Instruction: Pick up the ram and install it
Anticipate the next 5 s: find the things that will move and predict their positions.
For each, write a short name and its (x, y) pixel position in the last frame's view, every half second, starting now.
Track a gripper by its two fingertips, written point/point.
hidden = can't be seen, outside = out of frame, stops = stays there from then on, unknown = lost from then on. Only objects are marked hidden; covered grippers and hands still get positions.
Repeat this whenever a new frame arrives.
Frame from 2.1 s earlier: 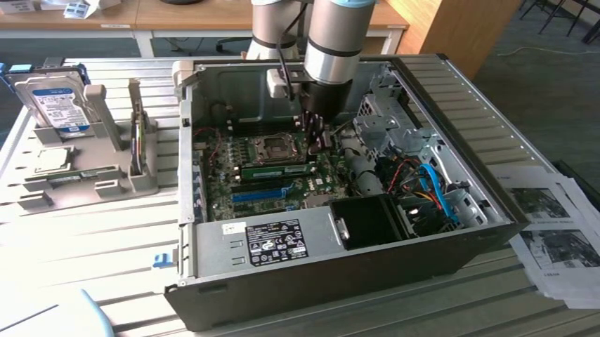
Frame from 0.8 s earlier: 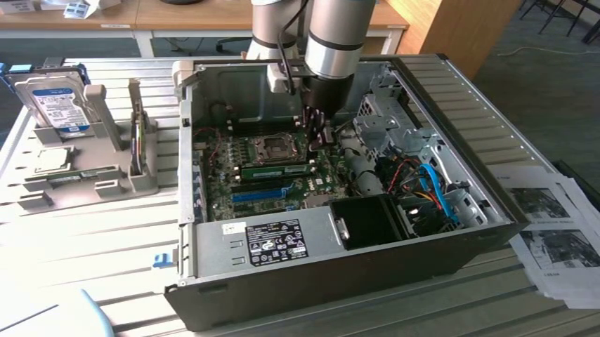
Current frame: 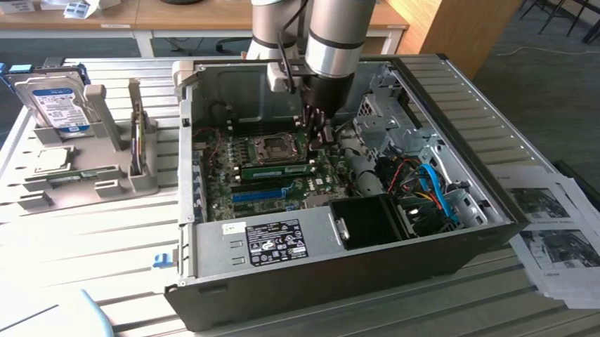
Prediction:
black robot gripper: (313, 156)/(310, 153) (313, 156)/(310, 152) (313, 155)/(310, 152) (310, 156)/(307, 153) (308, 157)/(305, 153) (305, 157)/(302, 154) (302, 157)/(300, 154) (299, 157)/(296, 154) (295, 158)/(292, 154) (291, 158)/(288, 154) (286, 159)/(284, 155)

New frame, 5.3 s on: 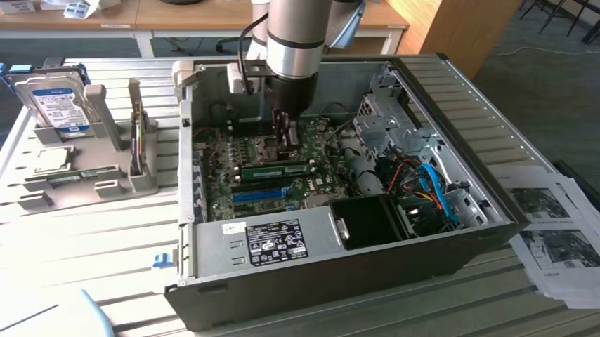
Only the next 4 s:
black robot gripper: (283, 159)/(281, 155) (279, 160)/(277, 156) (275, 160)/(273, 156) (270, 160)/(269, 156) stops

